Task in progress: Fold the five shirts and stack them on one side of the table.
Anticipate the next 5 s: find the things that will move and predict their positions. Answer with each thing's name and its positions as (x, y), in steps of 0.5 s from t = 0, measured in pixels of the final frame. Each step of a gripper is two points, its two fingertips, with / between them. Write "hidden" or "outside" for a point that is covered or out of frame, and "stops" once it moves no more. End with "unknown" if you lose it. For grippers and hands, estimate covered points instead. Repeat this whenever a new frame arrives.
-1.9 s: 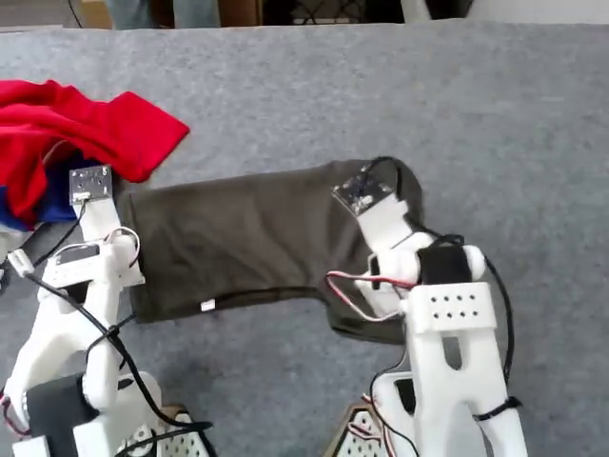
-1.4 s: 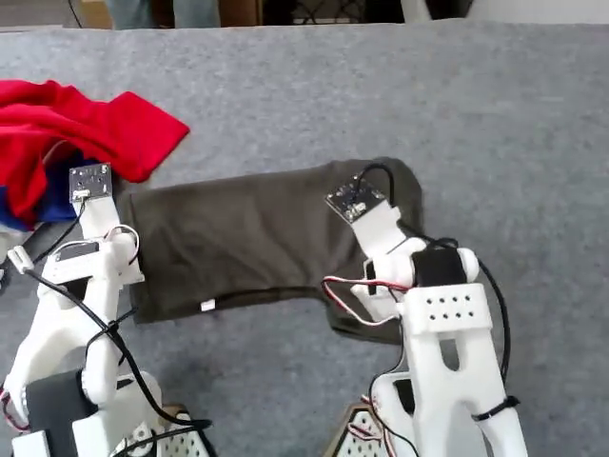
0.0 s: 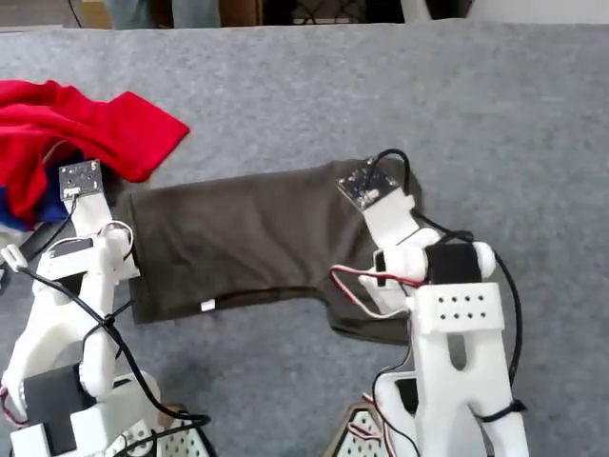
right gripper: (380, 298)/(395, 288) (379, 317)/(392, 303) (373, 329)/(382, 310) (361, 324)/(369, 304) (352, 321)/(359, 300) (354, 320)/(360, 300) (356, 320)/(360, 301) (359, 322)/(362, 303) (363, 327)/(366, 308) (367, 331)/(369, 313) (369, 325)/(370, 314)

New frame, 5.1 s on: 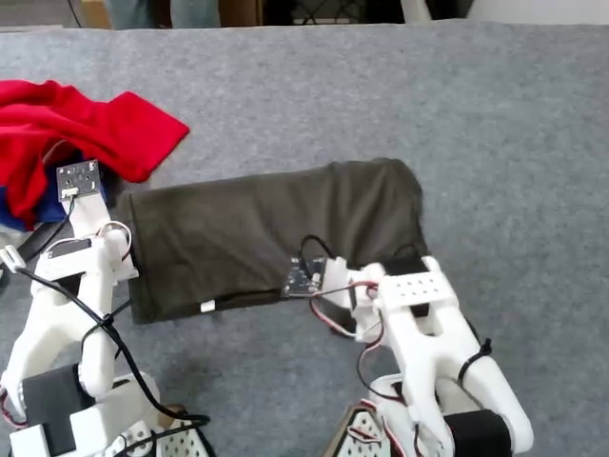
dark olive shirt: (284, 244) (284, 244) (284, 244) (284, 244) (282, 243) (279, 240) (275, 237) stops
left gripper: (113, 262)/(123, 261) (113, 262)/(123, 261) (113, 262)/(123, 261) (113, 262)/(123, 261) (113, 262)/(123, 261) (113, 262)/(123, 261) (113, 262)/(123, 261) (109, 254)/(120, 255) (98, 235)/(112, 239) (120, 251)/(133, 252) (137, 257)/(147, 256)
right gripper: (369, 324)/(370, 314) (373, 309)/(375, 295) (374, 312)/(376, 301) (376, 315)/(378, 306) (378, 298)/(380, 291) (379, 251)/(384, 244) (381, 204)/(387, 197) (398, 204)/(407, 197) (437, 276)/(451, 268) (448, 297)/(463, 293) (453, 305)/(467, 303)

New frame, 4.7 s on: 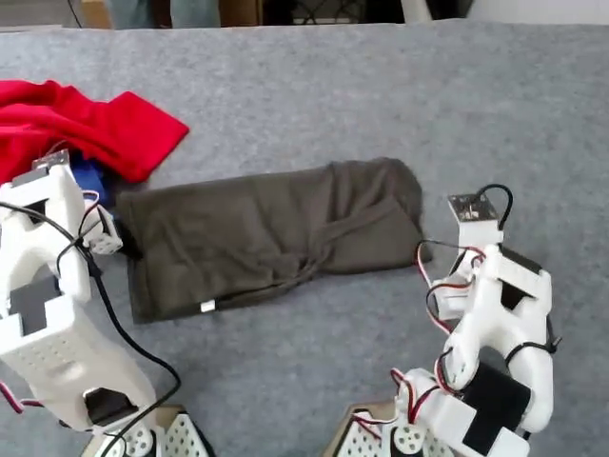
dark olive shirt: (273, 235) (273, 235) (271, 235) (283, 233) (318, 227) (341, 222) (345, 220) stops
left gripper: (128, 257)/(141, 257) (142, 258)/(150, 255) (142, 258)/(148, 254) (162, 247)/(168, 245) (256, 225)/(263, 224) (353, 210)/(360, 210) (394, 206)/(410, 204) (358, 208)/(388, 205) (269, 213)/(296, 212) (181, 219)/(205, 219) (187, 250)/(206, 249)
right gripper: (453, 305)/(467, 303) (453, 305)/(467, 303) (453, 305)/(467, 303) (456, 305)/(470, 304) (463, 307)/(477, 308) (473, 309)/(488, 311) (482, 311)/(496, 315) (462, 293)/(477, 295) (414, 246)/(430, 243) (366, 198)/(383, 191) (353, 202)/(363, 197)

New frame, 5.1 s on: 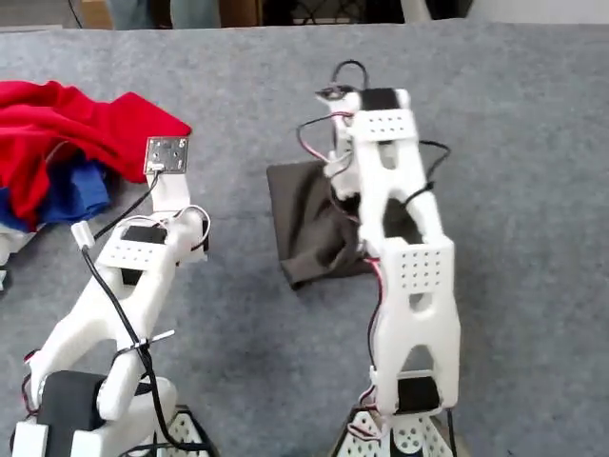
dark olive shirt: (345, 220) (347, 220) (347, 220) (350, 222) (366, 227) (371, 229) (368, 229) (364, 229) (360, 228) (355, 226) (355, 225)
left gripper: (187, 252)/(207, 251) (187, 252)/(207, 251) (187, 252)/(206, 251) (187, 252)/(206, 251) (187, 252)/(206, 251) (231, 237)/(251, 237) (306, 211)/(325, 212) (296, 201)/(308, 202) (285, 193)/(292, 193) (276, 189)/(282, 189) (277, 190)/(284, 190)
right gripper: (353, 204)/(361, 199) (410, 241)/(417, 237) (383, 224)/(391, 220) (370, 217)/(378, 212) (409, 244)/(417, 241) (436, 228)/(446, 226) (453, 185)/(470, 182) (434, 193)/(447, 189) (416, 199)/(425, 194) (401, 194)/(408, 190) (423, 159)/(435, 154)

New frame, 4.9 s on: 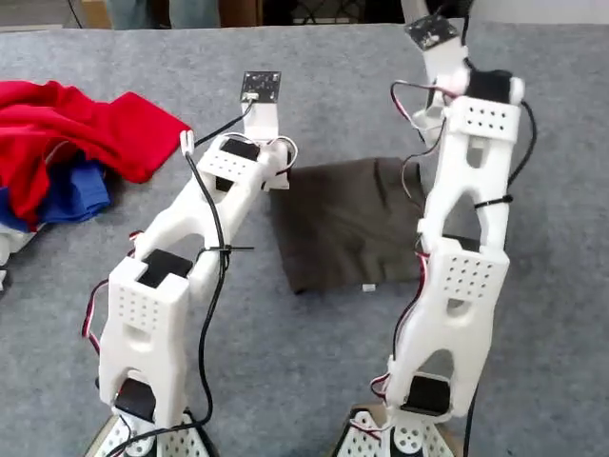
dark olive shirt: (355, 226) (355, 225) (355, 224) (355, 224) (355, 224) (354, 224) (354, 224) (353, 222) (358, 215) (372, 202) (454, 179)
left gripper: (277, 189)/(284, 189) (278, 190)/(284, 190) (279, 190)/(285, 190) (278, 190)/(285, 189) (270, 187)/(282, 185) (255, 183)/(273, 179) (249, 181)/(267, 176) stops
right gripper: (425, 157)/(438, 152) (415, 165)/(426, 161) (405, 173)/(414, 169) (443, 153)/(458, 153) (468, 187)/(486, 190) (425, 265)/(445, 269) (394, 260)/(413, 267) (392, 247)/(406, 254) (402, 231)/(410, 235) (418, 197)/(425, 200) (497, 174)/(504, 176)

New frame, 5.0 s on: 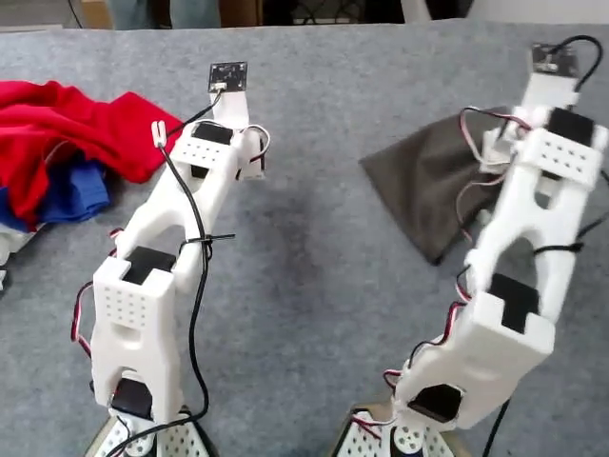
dark olive shirt: (454, 179) (466, 185) (478, 191) (483, 193) stops
red shirt: (76, 136) (76, 136) (76, 136) (76, 136) (76, 137) (74, 138) (76, 143) (91, 144) (109, 144) (124, 145) (128, 147)
blue shirt: (55, 190) (55, 190) (55, 190) (55, 191) (55, 192) (54, 195) (44, 211) (78, 218) (125, 222) (162, 224) (160, 223)
left gripper: (245, 179)/(264, 174) (183, 168)/(202, 162) (120, 157)/(141, 150) outside outside outside outside outside outside (233, 194)/(241, 186) (130, 194)/(141, 185)
right gripper: (497, 174)/(504, 176) (517, 173)/(527, 175) (538, 172)/(550, 175) (505, 162)/(522, 166) (443, 149)/(466, 155) (436, 148)/(460, 154) (436, 148)/(461, 154) (435, 148)/(460, 155) (434, 149)/(459, 156) (412, 154)/(437, 159) (303, 179)/(326, 175)

